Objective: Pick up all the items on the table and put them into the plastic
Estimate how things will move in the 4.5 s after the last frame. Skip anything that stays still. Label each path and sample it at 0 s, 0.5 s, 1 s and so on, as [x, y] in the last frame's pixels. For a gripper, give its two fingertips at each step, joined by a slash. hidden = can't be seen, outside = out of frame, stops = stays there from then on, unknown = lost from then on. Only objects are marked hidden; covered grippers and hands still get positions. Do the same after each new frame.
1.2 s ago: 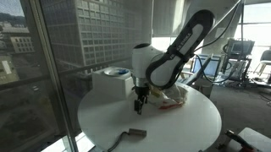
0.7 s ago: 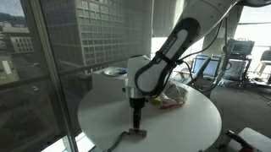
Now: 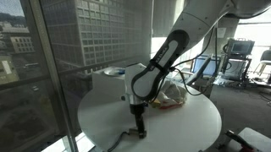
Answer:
grey USB hub with cable: [133, 135] [133, 134] [136, 107] [154, 83] [163, 79] hidden hidden hidden hidden hidden
white and red plastic bag: [165, 95] [165, 95] [165, 95] [165, 95] [165, 95] [164, 96] [161, 98] [157, 101] stops
gripper: [139, 127]/[142, 138] [141, 130]/[142, 135] [143, 106]/[142, 109] [160, 79]/[158, 81] [171, 78]/[169, 80] [167, 92]/[164, 93] [164, 94]/[161, 97] [163, 94]/[156, 100] [169, 86]/[161, 94] unknown

